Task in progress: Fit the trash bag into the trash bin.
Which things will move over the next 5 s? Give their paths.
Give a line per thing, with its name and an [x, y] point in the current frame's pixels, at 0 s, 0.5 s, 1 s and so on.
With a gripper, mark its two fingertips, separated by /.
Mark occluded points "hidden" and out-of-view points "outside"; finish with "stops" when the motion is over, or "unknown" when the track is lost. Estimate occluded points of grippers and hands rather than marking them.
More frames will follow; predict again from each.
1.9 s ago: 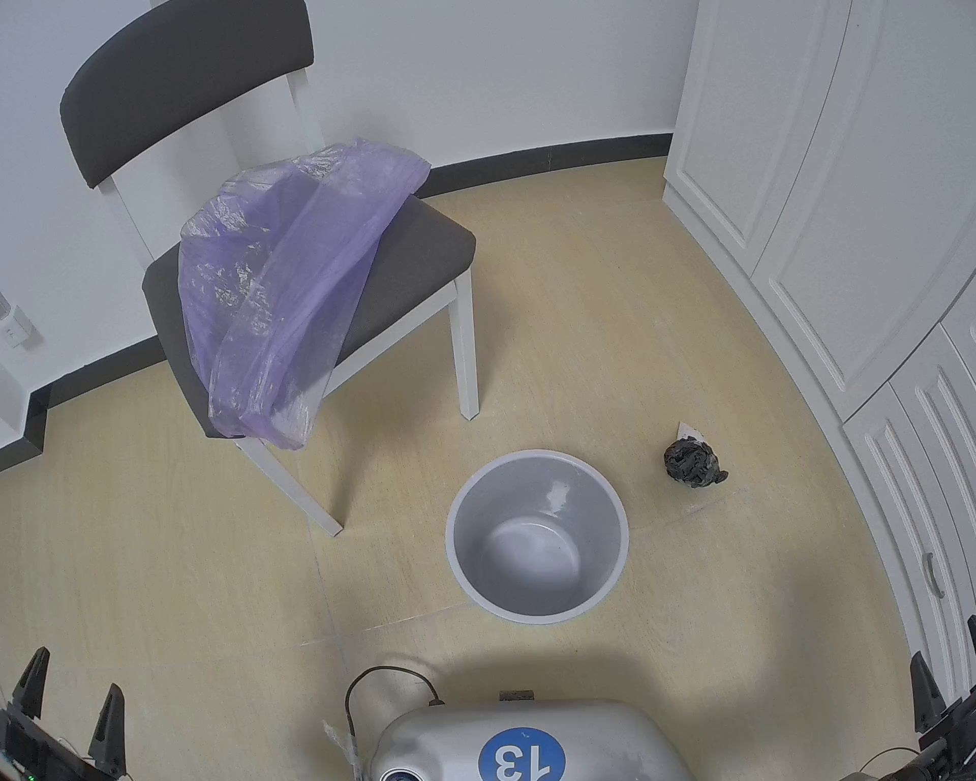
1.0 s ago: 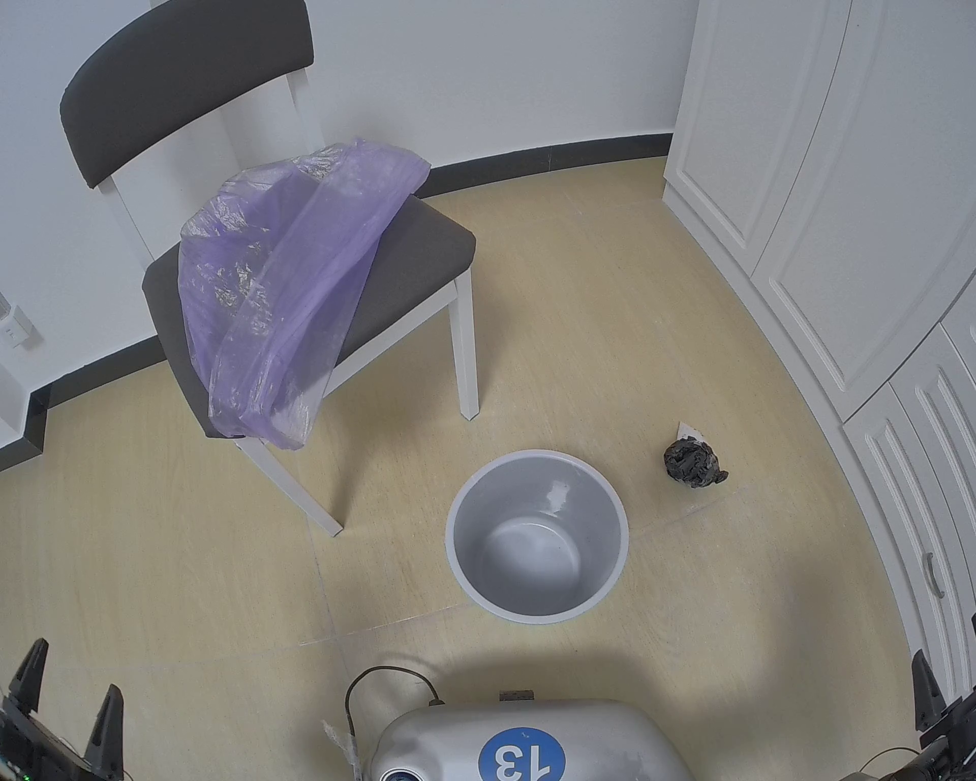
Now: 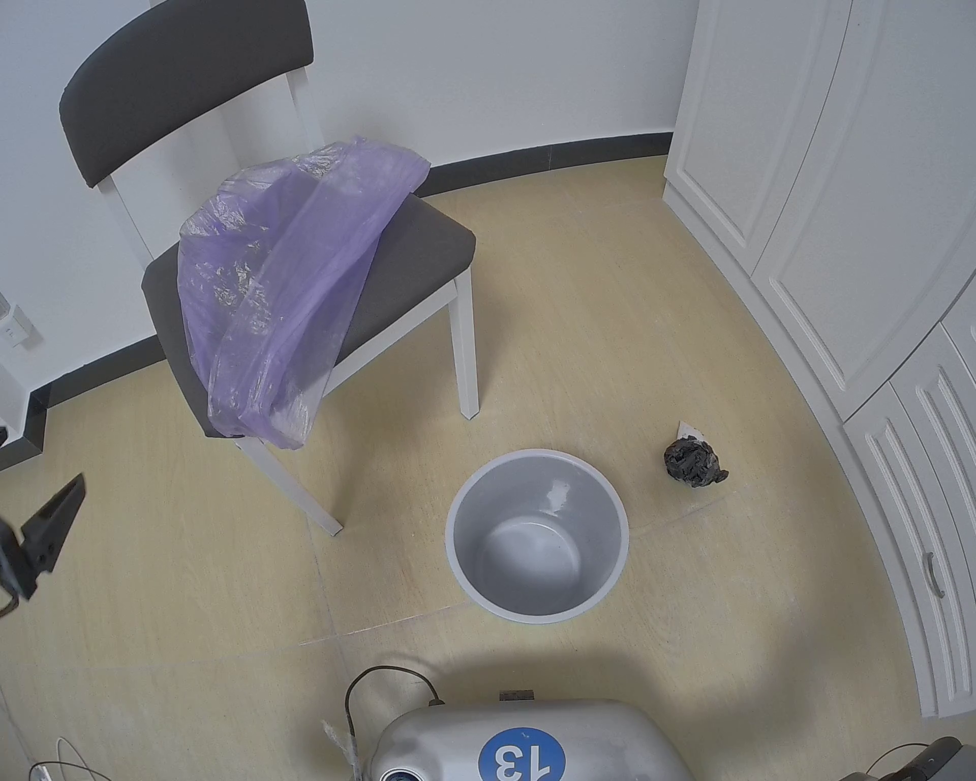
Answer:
robot's left gripper: [21, 423]/[97, 474] [159, 329]/[240, 406] [218, 330]/[295, 406] [222, 314]/[285, 393] [214, 346]/[272, 425] [169, 337]/[225, 415] [121, 328]/[174, 404] [115, 342]/[168, 416] [136, 345]/[188, 419] [140, 353]/[188, 422] [166, 387]/[169, 391]
robot's right gripper: outside [920, 371]/outside [905, 379]/[967, 386] [903, 379]/[966, 386] [903, 378]/[966, 385] [898, 383]/[961, 387] [893, 388]/[956, 390] [885, 398]/[949, 396] stops

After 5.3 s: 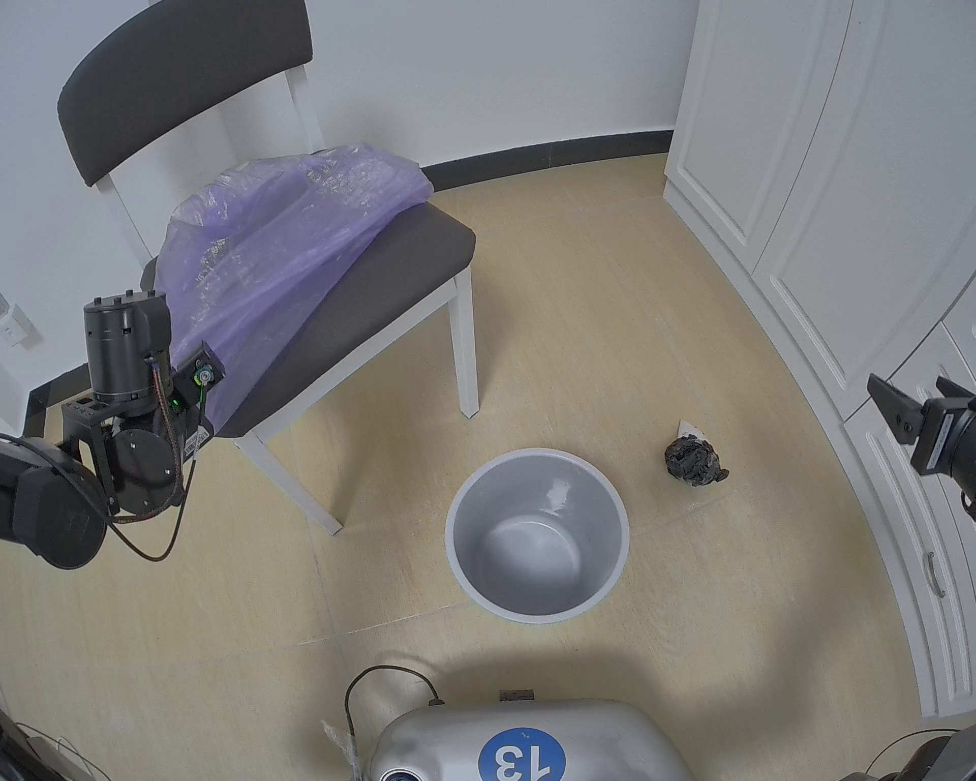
purple trash bag: [273, 270] [290, 248] [307, 226] [327, 214] [361, 238] [385, 259] [395, 272] [408, 288] [421, 302] [423, 308] [434, 313]
robot's left gripper: [166, 368]/[169, 372] [169, 229]/[173, 232] [173, 165]/[178, 168] [226, 104]/[232, 106] [263, 80]/[270, 83] [294, 94]/[301, 97] [318, 105]/[326, 109] [332, 127]/[339, 131] [384, 95]/[393, 100] [362, 100]/[371, 105] [359, 83]/[368, 87]
robot's right gripper: [875, 363]/[939, 372] [791, 394]/[867, 397] [763, 426]/[842, 418] [748, 428]/[825, 425] [706, 439]/[781, 446] [617, 439]/[689, 454] [540, 436]/[614, 452] [538, 417]/[606, 440] [528, 418]/[595, 443] [551, 420]/[619, 442] [579, 419]/[636, 442]

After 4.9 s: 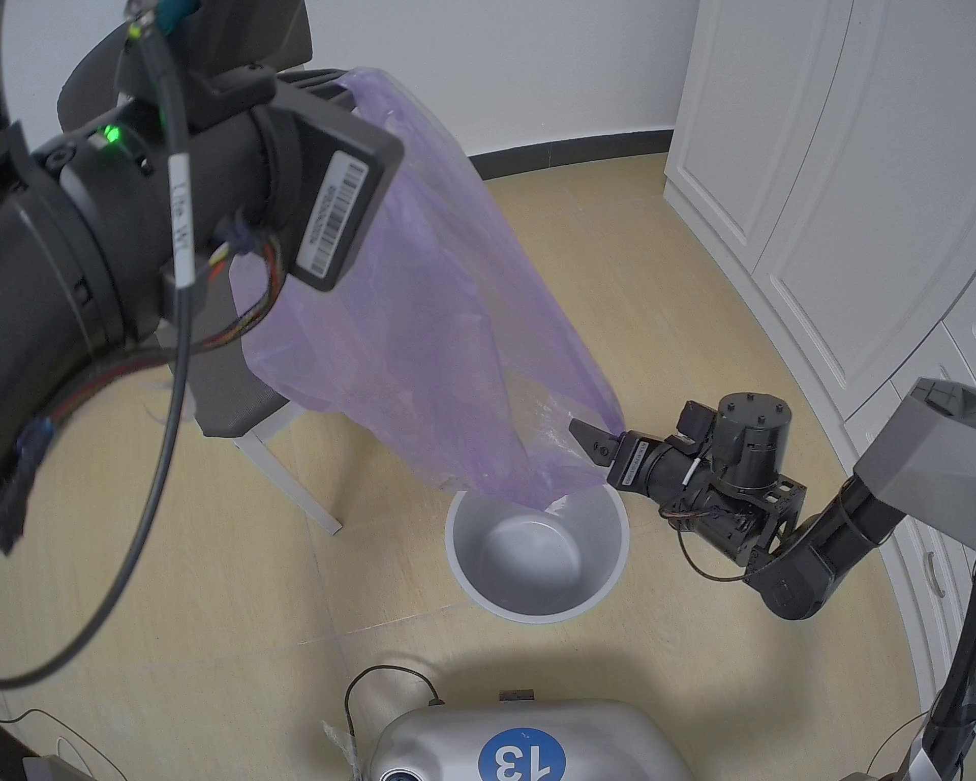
purple trash bag: [430, 313] [448, 313] [464, 308] [462, 308] [457, 310] [453, 313] [450, 318] [455, 321] [468, 331] [502, 369] [538, 431]
robot's left gripper: [358, 85]/[367, 89] [364, 85]/[373, 89] [368, 77]/[377, 81] [374, 76]/[383, 80] [383, 76]/[392, 80] [387, 77]/[396, 81] [395, 77]/[403, 82] [397, 79]/[405, 83] [401, 100]/[409, 105] [407, 201]/[415, 208] [428, 349]/[434, 355]
robot's right gripper: [576, 422]/[638, 440] [608, 408]/[653, 439] [626, 401]/[669, 431] [628, 411]/[674, 436] [617, 421]/[663, 445] [589, 444]/[636, 462] [570, 458]/[620, 473] [566, 463]/[615, 477] [599, 465]/[602, 466] [631, 458]/[633, 459] [675, 477]/[678, 477]

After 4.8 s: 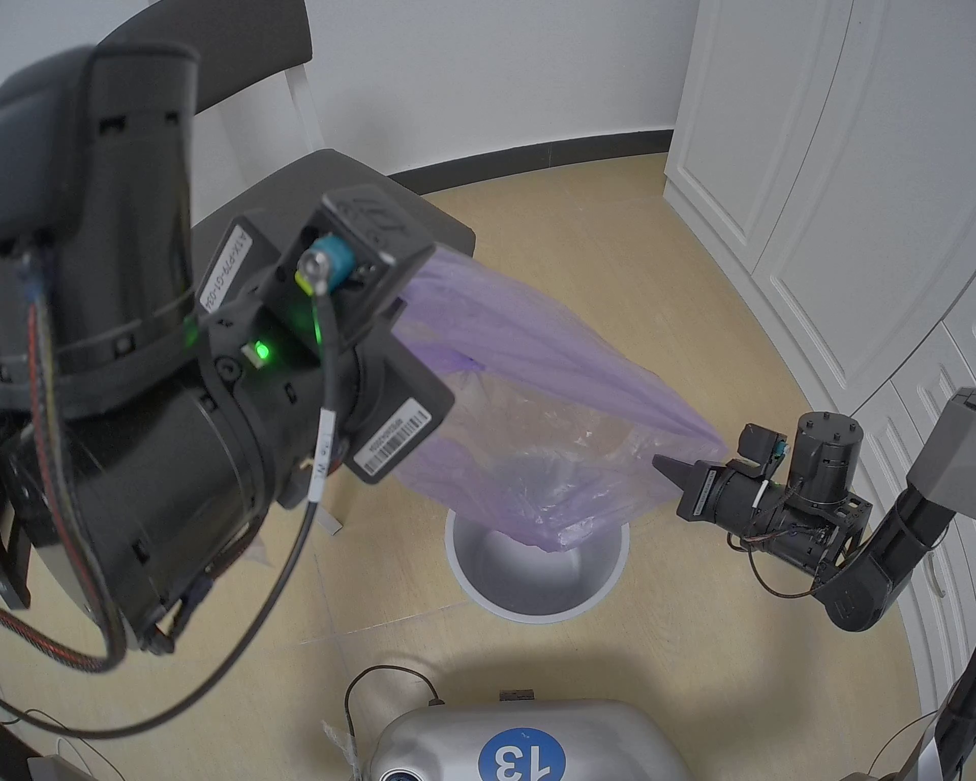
purple trash bag: [526, 400] [557, 479] [583, 518] [592, 529] [589, 529] [583, 529] [583, 533] [588, 542] [585, 546] [577, 554] [554, 569]
robot's left gripper: [404, 309]/[410, 316] [410, 402]/[416, 407] [447, 465]/[453, 469] [544, 496]/[549, 501] [531, 523]/[537, 526] [537, 515]/[542, 518] [543, 545]/[549, 548] [533, 559]/[539, 561] [518, 534]/[523, 535] [502, 555]/[507, 556] [496, 550]/[501, 551]
robot's right gripper: [660, 462]/[663, 462] [699, 496]/[702, 496] [694, 458]/[697, 457] [622, 511]/[625, 509] [631, 506]/[633, 504] [621, 495]/[624, 494] [620, 495]/[623, 494] [610, 505]/[613, 504] [608, 504]/[611, 503] [591, 530]/[594, 529] [574, 552]/[577, 550]

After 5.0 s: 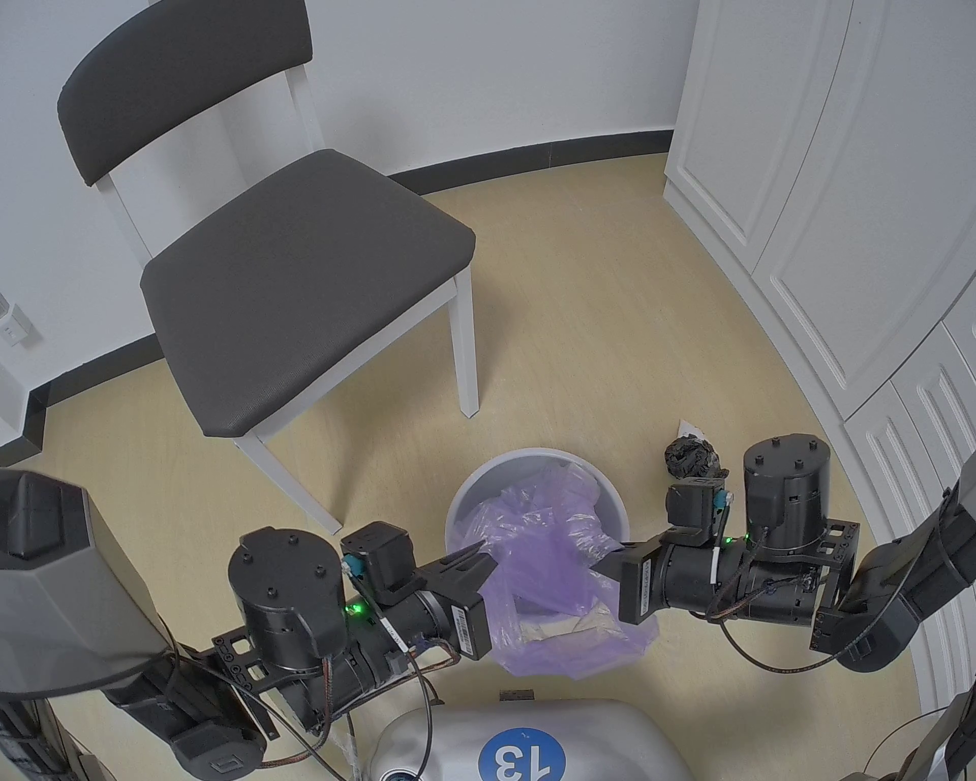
purple trash bag: [554, 569] [561, 552] [558, 534] [563, 525] [579, 531] [576, 533] [569, 546] [561, 558] [557, 558] [552, 548] [552, 552]
robot's left gripper: [496, 550]/[501, 551] [483, 491]/[487, 491] [435, 454]/[439, 453] [435, 450]/[438, 449] [513, 454]/[516, 454] [475, 449]/[478, 449] [428, 522]/[431, 522] [419, 555]/[422, 556] [444, 512]/[447, 512] [417, 461]/[420, 461] [392, 535]/[395, 536]
robot's right gripper: [574, 552]/[577, 550] [603, 498]/[606, 498] [650, 462]/[652, 462] [676, 452]/[679, 452] [671, 474]/[674, 473] [663, 487]/[665, 486] [667, 500]/[670, 499] [673, 525]/[676, 524] [662, 525]/[664, 525] [669, 508]/[671, 507] [707, 537]/[709, 535]

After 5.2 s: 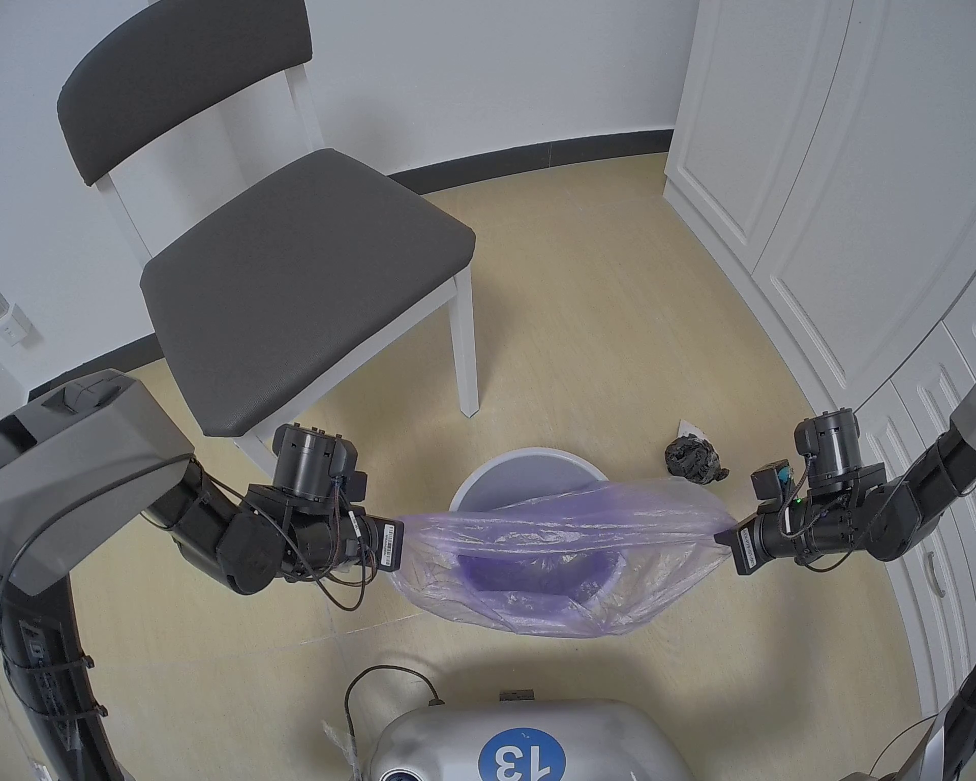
purple trash bag: [555, 557] [552, 564] [538, 564] [549, 567] [550, 568] [547, 569] [544, 570] [543, 568] [542, 553] [542, 531] [540, 517]
robot's left gripper: [392, 537]/[395, 538] [416, 543]/[419, 544] [384, 526]/[387, 527] [417, 542]/[421, 542] [412, 542]/[419, 543] [370, 542]/[439, 552] [366, 551]/[433, 560] [367, 550]/[434, 561] [367, 546]/[434, 558] stops
robot's right gripper: [717, 537]/[719, 536] [685, 547]/[687, 545] [671, 554]/[673, 553] [667, 568]/[719, 535] [645, 539]/[697, 487] [561, 584]/[589, 501] [543, 594]/[560, 518] [544, 552]/[545, 548] [538, 506]/[539, 503] [541, 402]/[543, 399] [543, 385]/[545, 382]

